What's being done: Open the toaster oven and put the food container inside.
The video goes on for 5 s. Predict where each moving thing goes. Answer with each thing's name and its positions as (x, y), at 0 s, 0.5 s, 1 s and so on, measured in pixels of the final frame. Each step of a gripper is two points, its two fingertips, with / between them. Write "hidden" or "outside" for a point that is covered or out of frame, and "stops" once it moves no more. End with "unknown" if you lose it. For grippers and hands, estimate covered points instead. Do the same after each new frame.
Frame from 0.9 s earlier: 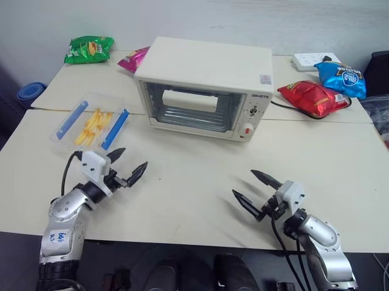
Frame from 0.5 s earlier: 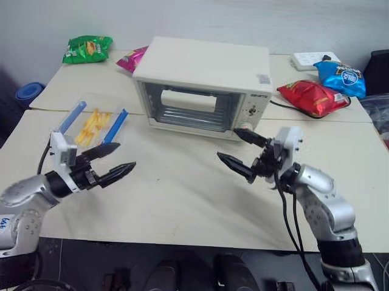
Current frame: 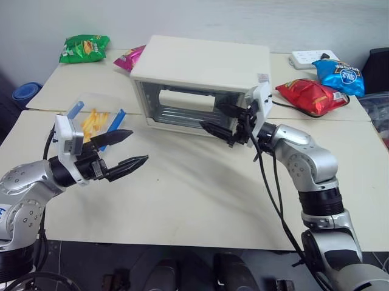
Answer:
clear food container with blue clips: (90, 126) (90, 126) (90, 126) (90, 126) (90, 126) (90, 126) (90, 126) (87, 129) (90, 135) (147, 137) (182, 142)
glass toaster oven door with white handle: (191, 109) (183, 129) (182, 139) (182, 151) stops
left gripper: (133, 132)/(149, 156) (101, 105)/(113, 118) (140, 118)/(144, 122) (154, 148)/(156, 150) (116, 149)/(109, 156) (67, 142)/(50, 156) (61, 138)/(53, 149) (68, 139)/(71, 143) (61, 137)/(64, 139) (121, 119)/(123, 121) (159, 111)/(160, 113)
right gripper: (216, 106)/(199, 122) (203, 140)/(191, 167) (206, 158)/(197, 185) (252, 165)/(237, 189) (250, 155)/(234, 180) (233, 141)/(218, 169) (228, 132)/(212, 162) (230, 127)/(211, 157) (232, 130)/(214, 158) (244, 153)/(227, 177) (237, 158)/(221, 181)

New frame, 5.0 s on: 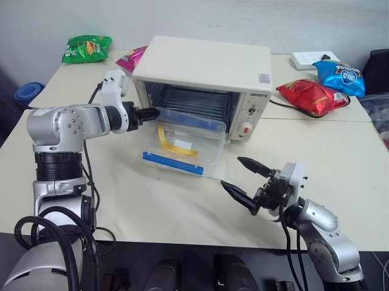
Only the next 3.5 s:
clear food container with blue clips: (182, 142) (184, 142) (189, 115) (189, 111) (189, 107) (186, 107) stops
glass toaster oven door with white handle: (182, 154) (182, 154) (182, 154) (182, 154) (182, 154) (181, 152) (179, 149) (179, 135)
left gripper: (159, 111)/(160, 113) (132, 158)/(134, 161) (165, 136)/(166, 138) (142, 141)/(145, 157) (120, 146)/(123, 175) (120, 146)/(125, 176) (118, 142)/(126, 171) (118, 138)/(129, 164)
right gripper: (237, 158)/(221, 181) (208, 183)/(204, 195) (198, 144)/(197, 147) (230, 166)/(229, 168) (262, 187)/(261, 189) (242, 177)/(241, 178) (224, 167)/(223, 169) (208, 142)/(208, 144)

